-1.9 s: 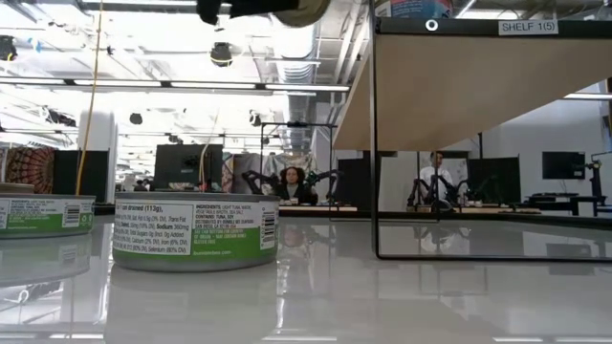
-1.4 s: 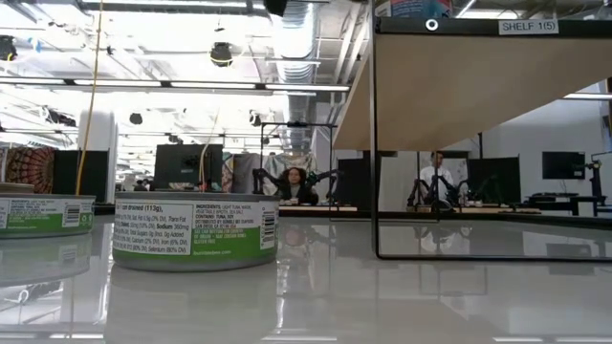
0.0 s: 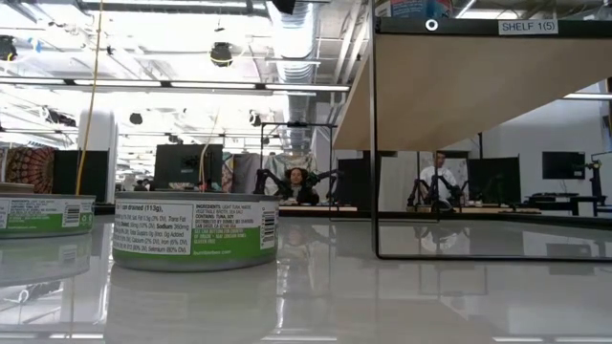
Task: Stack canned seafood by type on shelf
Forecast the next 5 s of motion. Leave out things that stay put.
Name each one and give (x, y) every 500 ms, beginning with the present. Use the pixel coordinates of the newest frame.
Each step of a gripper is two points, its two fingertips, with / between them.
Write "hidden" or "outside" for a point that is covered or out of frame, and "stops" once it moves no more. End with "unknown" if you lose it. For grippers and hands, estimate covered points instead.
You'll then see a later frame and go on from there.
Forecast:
robot's left gripper: outside outside outside outside outside outside outside (216, 69)/(193, 25) (218, 168)/(214, 140) (209, 204)/(209, 194) (208, 208)/(208, 208)
robot's right gripper: outside outside outside (426, 1)/outside outside outside outside outside outside outside outside

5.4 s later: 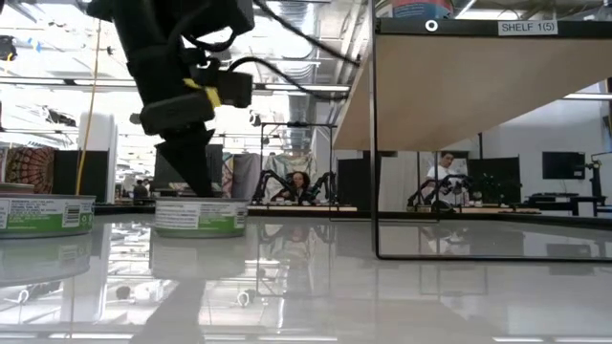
green-label tuna can: (201, 217) (198, 216) (196, 216) (194, 215) (195, 215) (203, 211) (217, 195) (222, 194) stops
blue and pink can: (413, 6) (413, 6) (413, 6) (413, 6) (413, 6) (413, 6) (413, 6) (413, 6) (413, 6) (421, 6) (440, 7)
robot's left gripper: (204, 195)/(204, 196) (196, 129)/(196, 129) (211, 160)/(211, 160) (206, 175)/(210, 166) (212, 194)/(213, 192) (212, 203)/(212, 203) (187, 217)/(187, 217) (202, 191)/(202, 191) (206, 153)/(206, 153) (215, 137)/(222, 132) (240, 123)/(226, 133)

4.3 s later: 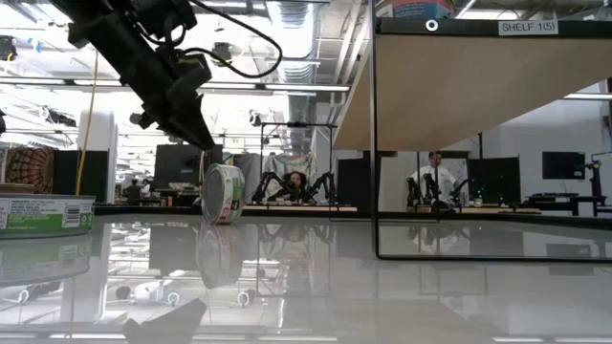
green-label tuna can: (223, 194) (223, 194) (223, 194) (222, 194) (217, 194) (212, 193) (226, 165) (270, 95) (314, 25) hidden hidden
blue and pink can: (413, 6) (432, 6) (451, 7) (467, 8) stops
robot's left gripper: (208, 144)/(212, 143) (230, 119)/(228, 121) (250, 138)/(225, 149) (241, 163)/(211, 172) (239, 163)/(206, 170) (232, 173)/(196, 176) (201, 182)/(184, 183) (196, 134)/(182, 132) (301, 16)/(303, 4) (362, 31)/(364, 13) (378, 54)/(381, 36)

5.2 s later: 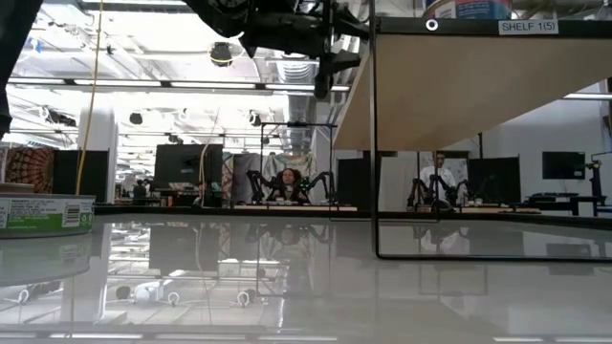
robot's left gripper: (378, 52)/(381, 34) (381, 55)/(385, 36) (380, 60)/(386, 37) (376, 73)/(385, 39) (376, 67)/(384, 36) (367, 77)/(377, 48) (369, 77)/(381, 45) (367, 68)/(378, 40) (343, 35)/(346, 15) (203, 55)/(197, 24) (75, 142)/(52, 135)

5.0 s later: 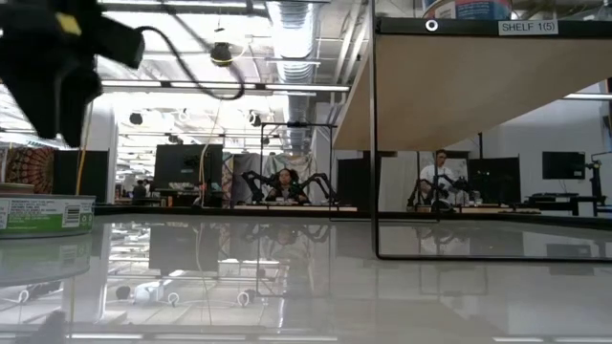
blue and pink can: (3, 204) (3, 204) (3, 204) (74, 207) (92, 207) (92, 207) (92, 207) (87, 207) (87, 207) (101, 207) (172, 206)
robot's left gripper: (75, 142)/(52, 135) (17, 156)/outside (55, 171)/(14, 188) (142, 147)/(131, 174) (166, 164)/(159, 177) (146, 178)/(130, 179) (140, 180)/(132, 180) (133, 191)/(127, 191) (126, 177)/(124, 177) (117, 191)/(115, 191) (183, 185)/(183, 185)

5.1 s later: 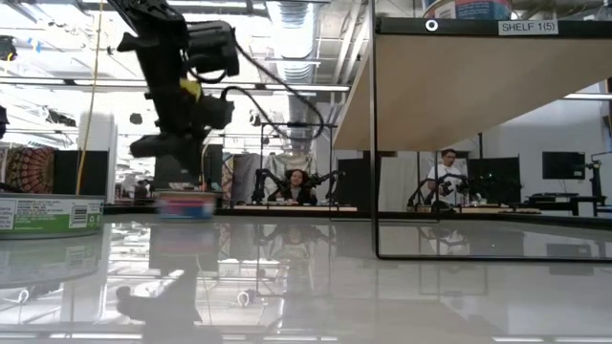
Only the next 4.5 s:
blue and pink can: (186, 205) (209, 206) (209, 206) (209, 205) (195, 196) (194, 195) (196, 194) (195, 194) (171, 193) (166, 151)
robot's left gripper: (198, 173)/(198, 173) (196, 173)/(195, 173) (199, 181)/(188, 191) (189, 198)/(185, 202) (168, 218)/(168, 218) (180, 180)/(178, 181) (217, 160)/(193, 167) (214, 175)/(193, 177) (196, 185)/(182, 183) (182, 161)/(171, 156)

